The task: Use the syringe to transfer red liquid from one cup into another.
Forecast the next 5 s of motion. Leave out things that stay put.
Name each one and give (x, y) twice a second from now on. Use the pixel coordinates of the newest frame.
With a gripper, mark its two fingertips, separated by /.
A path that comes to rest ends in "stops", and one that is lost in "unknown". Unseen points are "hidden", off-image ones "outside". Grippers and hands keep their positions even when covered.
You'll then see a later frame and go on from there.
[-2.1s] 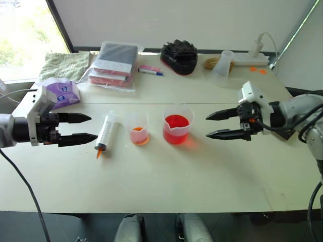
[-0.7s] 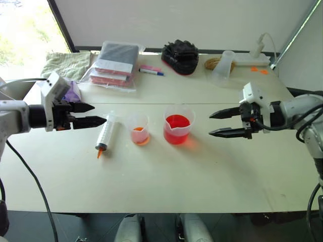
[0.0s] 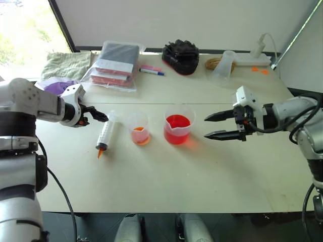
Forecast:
clear syringe with orange tip: (105, 133) (105, 133) (105, 133) (105, 133) (105, 134) (100, 122) (92, 101) (105, 35) (166, 40) (197, 73) (191, 81)
left gripper: (108, 120)/(95, 108) (118, 125)/(105, 114) (114, 127)/(103, 116) (115, 129)/(103, 119) (116, 132)/(103, 124) (111, 121)/(99, 114) (102, 102)/(92, 97) (117, 37)/(108, 35) (177, 45)/(168, 41) (203, 84)/(196, 76) (200, 90)/(192, 81)
right gripper: (204, 136)/(204, 120) (203, 137)/(203, 121) (202, 139)/(204, 123) (202, 141)/(203, 125) (201, 142)/(203, 126) (201, 142)/(203, 126) (202, 141)/(204, 124) (204, 137)/(207, 121) (211, 137)/(217, 122) (216, 133)/(225, 117) (214, 104)/(225, 90)

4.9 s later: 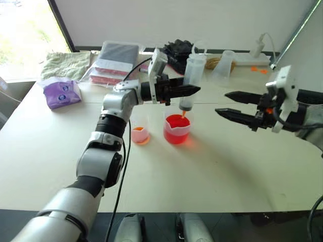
clear syringe with orange tip: (193, 79) (186, 89) (185, 93) (183, 96) (182, 98) (180, 99) (179, 99) (178, 99) (177, 99) (177, 97) (178, 95)
left gripper: (201, 88)/(193, 80) (195, 97)/(188, 88) (194, 100)/(186, 91) (192, 104)/(185, 95) (190, 106)/(183, 97) (189, 107)/(182, 98) (188, 106)/(181, 97) stops
right gripper: (215, 109)/(225, 95) (214, 82)/(225, 69) (206, 80)/(217, 70) (197, 78)/(209, 70) (189, 78)/(200, 71) (184, 79)/(197, 73) (181, 77)/(193, 71) (180, 76)/(189, 72) (179, 75)/(185, 72) (179, 71)/(183, 69) (179, 67)/(184, 65)

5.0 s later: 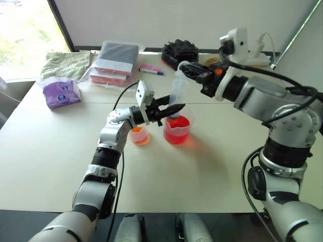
clear syringe with orange tip: (178, 95) (179, 93) (182, 93) (185, 95) (185, 95) (182, 88) (176, 78) (164, 69) (144, 54) (132, 79) (138, 88)
left gripper: (186, 104)/(179, 96) (187, 104)/(179, 95) (190, 105)/(182, 96) (192, 108)/(184, 99) (192, 108)/(185, 99) (190, 101)/(182, 92) (187, 91)/(176, 82) (176, 83)/(164, 75) (158, 70)/(144, 63) (145, 91)/(132, 85) (149, 98)/(137, 91)
right gripper: (179, 67)/(184, 65) (179, 65)/(190, 61) (181, 65)/(201, 59) (187, 69)/(207, 59) (197, 69)/(216, 59) (204, 69)/(219, 61) (199, 73)/(214, 64) (195, 75)/(210, 67) (190, 78)/(204, 69) (186, 80)/(199, 71) (176, 63)/(188, 54)

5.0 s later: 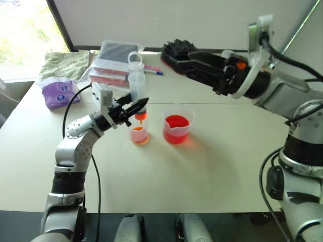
clear syringe with orange tip: (138, 88) (139, 91) (139, 93) (139, 93) (138, 94) (139, 96) (139, 98) (139, 99) (139, 99) (138, 97) (136, 92)
left gripper: (149, 98)/(137, 91) (150, 101)/(139, 94) (150, 102)/(139, 95) (150, 103)/(138, 96) (149, 103)/(138, 96) (149, 104)/(138, 97) (149, 105)/(138, 98) (150, 105)/(138, 98) (150, 105)/(138, 98) (149, 103)/(137, 96) (146, 98)/(134, 92)
right gripper: (176, 63)/(188, 54) (151, 67)/(166, 60) (138, 68)/(154, 62) (136, 67)/(148, 63) (134, 66)/(142, 63) (134, 70)/(140, 68) (134, 76)/(139, 74) (134, 78)/(140, 75) (135, 78)/(140, 76) (131, 84)/(142, 77) (129, 90)/(148, 77)

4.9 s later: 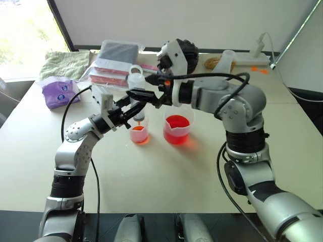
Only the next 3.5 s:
clear syringe with orange tip: (137, 94) (131, 85) (119, 73) (110, 96) (100, 119) (107, 133) (115, 133) (121, 133)
left gripper: (147, 100)/(136, 94) (141, 90)/(129, 85) (132, 77)/(118, 75) (121, 97)/(109, 96) (109, 116)/(99, 116) (116, 126)/(105, 127) (120, 126)/(109, 132) (110, 115)/(100, 112)
right gripper: (126, 92)/(144, 79) (145, 81)/(161, 72) (159, 75)/(175, 68) (161, 80)/(177, 74) (162, 85)/(178, 80) (164, 87)/(180, 82) (165, 87)/(182, 82) (179, 100)/(192, 89)

